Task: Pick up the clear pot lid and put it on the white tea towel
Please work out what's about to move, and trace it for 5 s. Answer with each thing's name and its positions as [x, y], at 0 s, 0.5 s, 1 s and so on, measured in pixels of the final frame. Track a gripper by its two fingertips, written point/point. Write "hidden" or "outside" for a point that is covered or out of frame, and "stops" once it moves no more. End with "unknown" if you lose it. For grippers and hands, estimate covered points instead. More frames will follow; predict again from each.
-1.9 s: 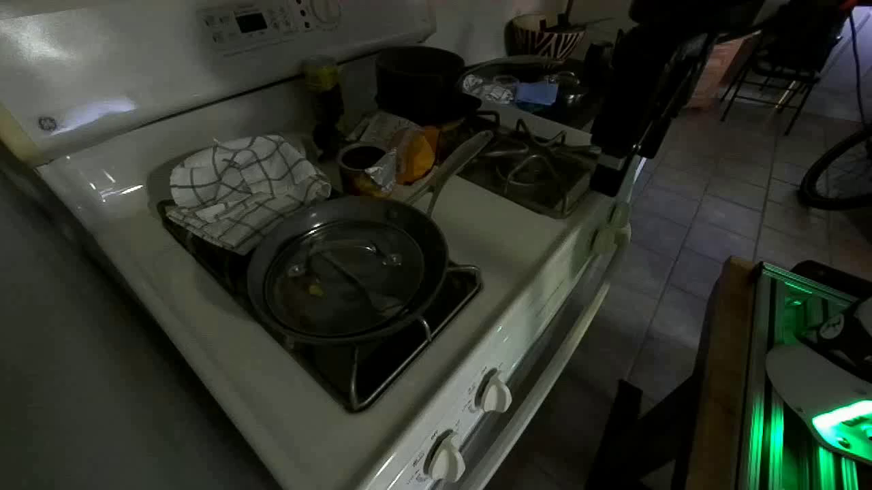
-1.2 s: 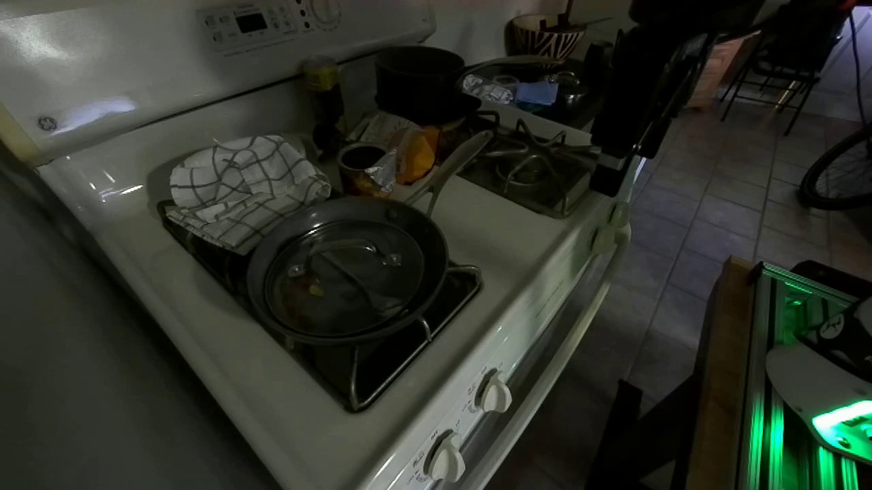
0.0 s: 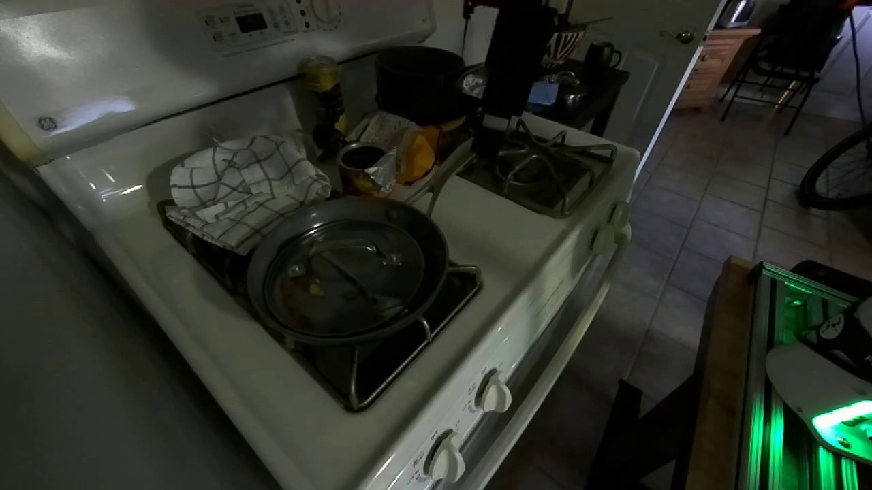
clear glass pot lid: [346, 278] [346, 278] [346, 278] [346, 278] [346, 278] [346, 277] [345, 276] [353, 268] [361, 249] [362, 237] [353, 265]
gripper: [489, 106]/[484, 151] [463, 107]/[467, 154] [421, 155]/[431, 210] [394, 208]/[402, 263] [387, 241]/[393, 263] [378, 235]/[388, 270] [376, 249]/[380, 261] [374, 247]/[377, 258] [372, 211]/[373, 220] [367, 198]/[368, 207] [396, 242]/[398, 252]

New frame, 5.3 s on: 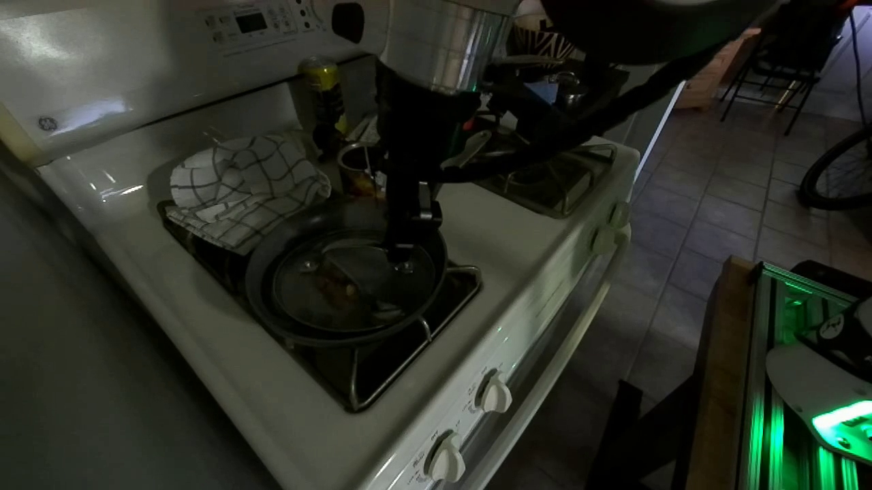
clear glass pot lid: [349, 280] [349, 280] [350, 279] [345, 275] [339, 256] [339, 210] [345, 159] [325, 151] [273, 133] [241, 140] [233, 140]
gripper: [396, 247]/[398, 257] [394, 249]/[400, 285] [387, 243]/[390, 292] [371, 253]/[371, 270] [364, 250]/[364, 261] [367, 181]/[368, 191] [364, 133]/[363, 140] [351, 129]/[350, 136] [292, 111]/[287, 118] [255, 126]/[248, 132] [254, 126]/[246, 131]

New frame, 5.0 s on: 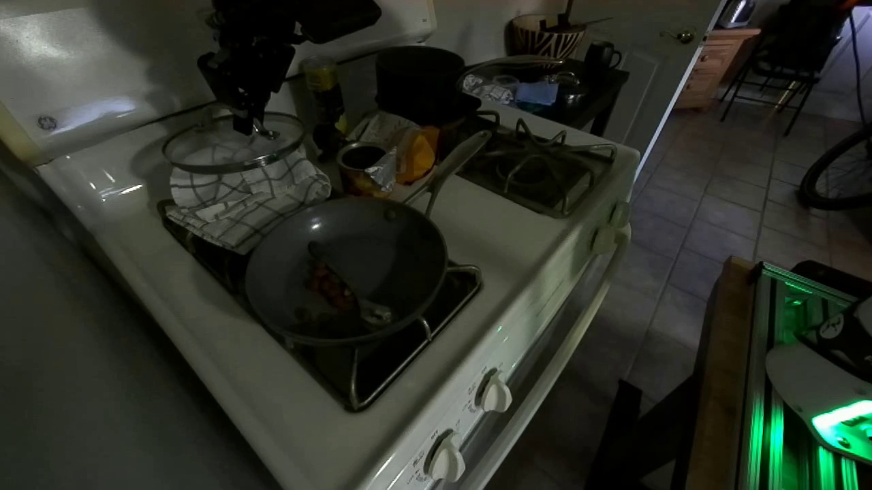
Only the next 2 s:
clear glass pot lid: [233, 140] [233, 148] [234, 157] [235, 165] [241, 174]
gripper: [254, 126]/[246, 131] [257, 148]/[248, 152] [258, 182]/[250, 187] [256, 143]/[248, 148] [256, 157]/[249, 164]

